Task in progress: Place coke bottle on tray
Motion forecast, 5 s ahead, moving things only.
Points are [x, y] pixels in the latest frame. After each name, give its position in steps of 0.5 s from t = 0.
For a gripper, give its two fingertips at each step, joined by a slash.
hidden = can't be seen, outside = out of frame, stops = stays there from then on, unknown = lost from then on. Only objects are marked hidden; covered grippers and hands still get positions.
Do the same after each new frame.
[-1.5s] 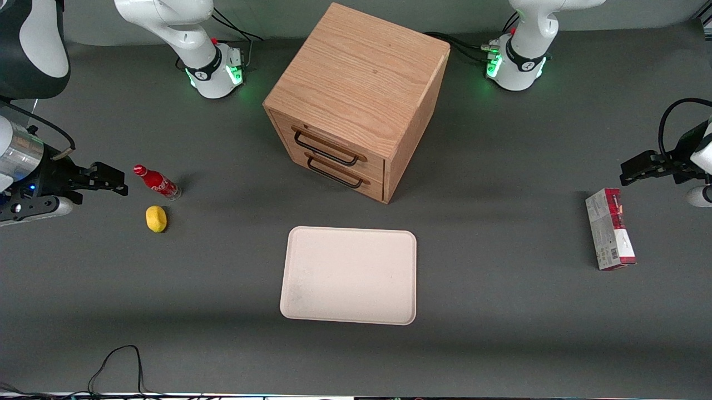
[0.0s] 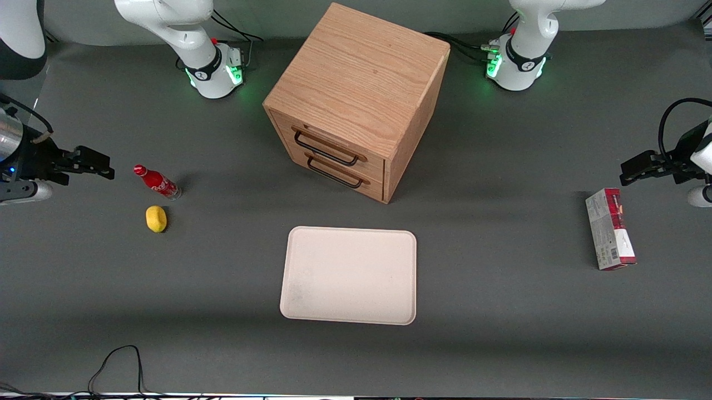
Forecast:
red coke bottle: [159, 183] [159, 183] [159, 183] [159, 183] [159, 183] [159, 183] [159, 183] [159, 183] [159, 183] [155, 180] [130, 171]
gripper: [70, 181]/[112, 176] [68, 171]/[110, 166] [67, 170]/[109, 165] [62, 156]/[101, 155] [81, 158]/[116, 157] [104, 171]/[136, 171] [117, 173]/[147, 173] [130, 174]/[159, 173] [137, 175]/[155, 174] [141, 175]/[151, 175] [103, 164]/[114, 163]

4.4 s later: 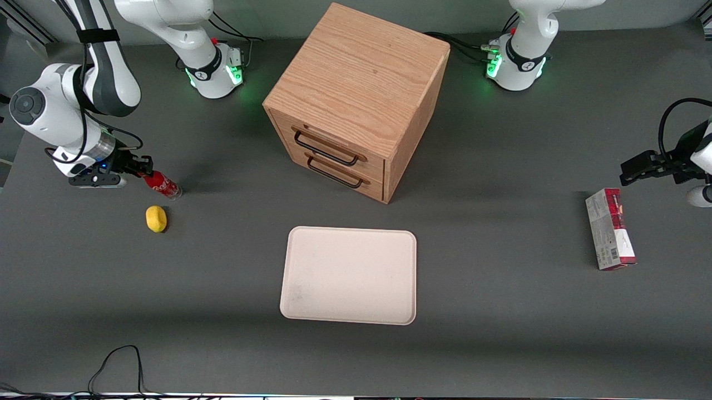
red coke bottle: [159, 182] [143, 175] [99, 163] [136, 197] [224, 257] [274, 288] [290, 296] stops
gripper: [141, 175]/[151, 175] [122, 169]/[133, 168] [63, 150]/[77, 150] [103, 189]/[117, 190] [209, 256]/[220, 262] [260, 281]/[270, 286] [277, 284]/[288, 289] [279, 284]/[289, 289] [274, 281]/[295, 292] [259, 273]/[290, 287] [189, 242]/[226, 249]

